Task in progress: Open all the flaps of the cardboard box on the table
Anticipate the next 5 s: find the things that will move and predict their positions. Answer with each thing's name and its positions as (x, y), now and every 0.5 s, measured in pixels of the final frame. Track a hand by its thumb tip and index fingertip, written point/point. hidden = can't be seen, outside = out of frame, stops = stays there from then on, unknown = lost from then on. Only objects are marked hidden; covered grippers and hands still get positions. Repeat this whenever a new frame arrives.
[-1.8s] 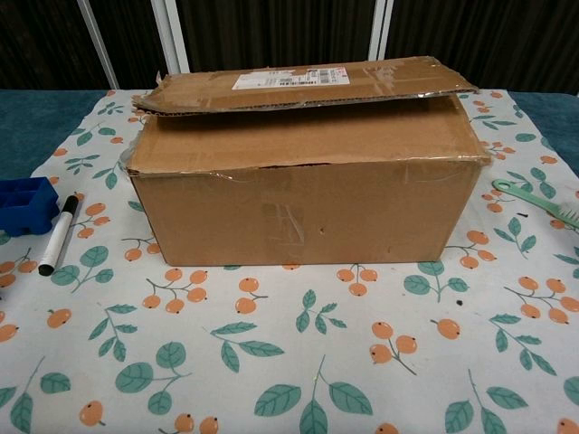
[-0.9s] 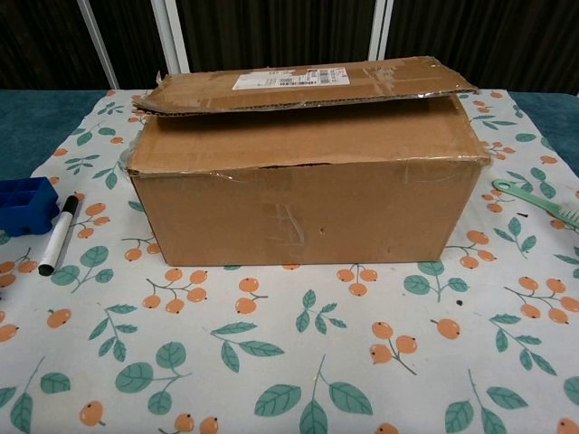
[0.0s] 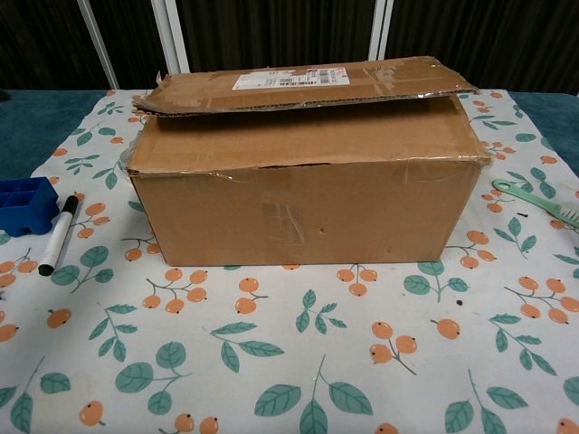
cardboard box: (306, 161) (306, 161) (306, 161) (306, 159) (306, 147) (306, 139) (306, 150) (306, 163) stops
left robot hand: (8, 96)/(18, 0) (101, 125)/(130, 5) (143, 122)/(176, 3) (159, 102)/(193, 0) (159, 51)/(192, 0) (158, 21)/(190, 0) outside outside outside outside outside

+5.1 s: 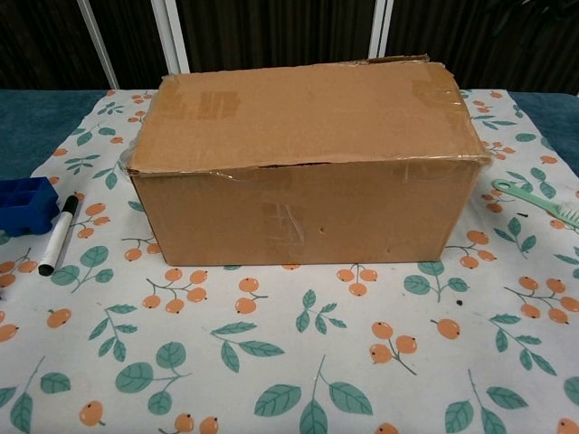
cardboard box: (306, 163) (306, 163) (306, 163) (307, 162) (307, 151) (307, 137) (307, 130) (307, 127) (307, 126) stops
right robot hand: (525, 43)/(481, 18) (453, 53)/(415, 31) (418, 56)/(374, 43) (412, 57)/(367, 44) (413, 39)/(365, 25) (412, 11)/(369, 7) outside outside outside outside outside

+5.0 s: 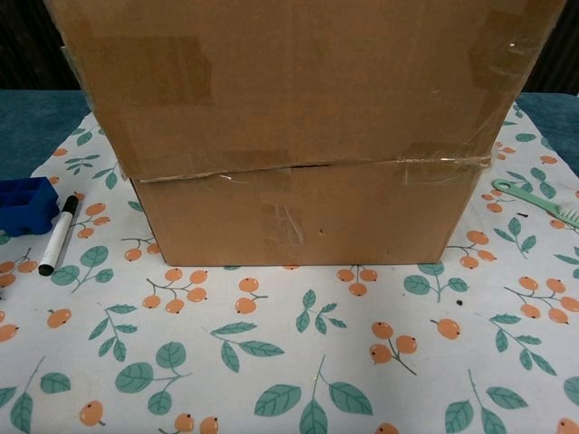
cardboard box: (307, 122) (311, 195) (313, 194) stops
right robot hand: outside (430, 23)/(392, 11) outside outside (342, 0)/(286, 20) (325, 23)/(278, 40) (318, 41)/(272, 52) (329, 63)/(277, 80) (329, 78)/(276, 99) (323, 78)/(270, 99) (322, 64)/(269, 85)

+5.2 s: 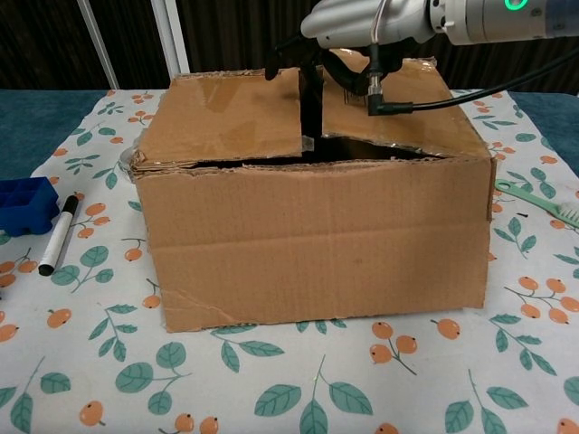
cardboard box: (317, 194) (318, 191) (320, 189) (323, 186) (324, 185) (330, 181) (335, 179) (333, 182) (327, 187) stops
right robot hand: (323, 56)/(270, 78) (326, 23)/(271, 43) (340, 3)/(289, 14) (378, 0)/(329, 4) (396, 0)/(348, 0) outside outside outside (509, 18)/(489, 0) outside outside

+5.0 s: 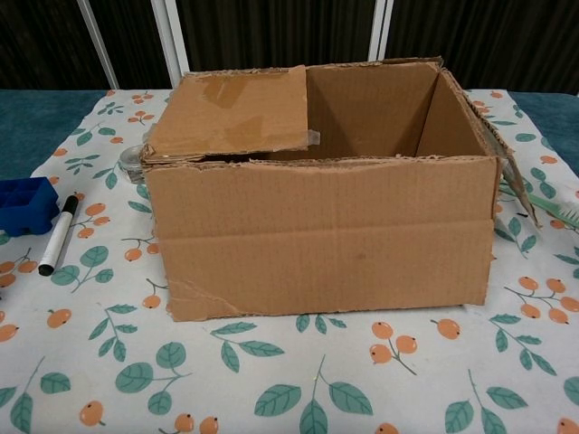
cardboard box: (327, 187) (327, 187) (327, 187) (327, 187) (327, 187) (327, 187) (327, 187) (327, 187) (324, 188) (319, 189) (311, 190)
left robot hand: outside outside outside outside (204, 0)/(267, 0) (289, 51)/(347, 62) (330, 107)/(386, 105) (313, 142)/(377, 124) (294, 143)/(363, 121) (289, 130)/(357, 109) (286, 122)/(350, 102)

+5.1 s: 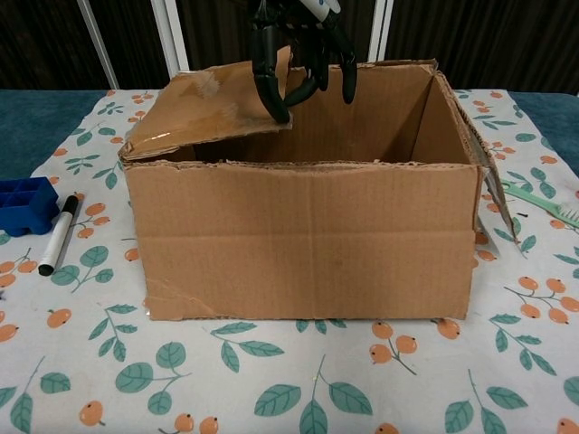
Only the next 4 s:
cardboard box: (309, 190) (297, 185) (273, 185) (251, 178) (243, 169) (241, 168) (244, 171) (249, 175) (249, 175)
left robot hand: (286, 120)/(348, 101) (270, 92)/(330, 74) (223, 61)/(291, 40) (157, 25)/(228, 8) outside outside outside outside outside

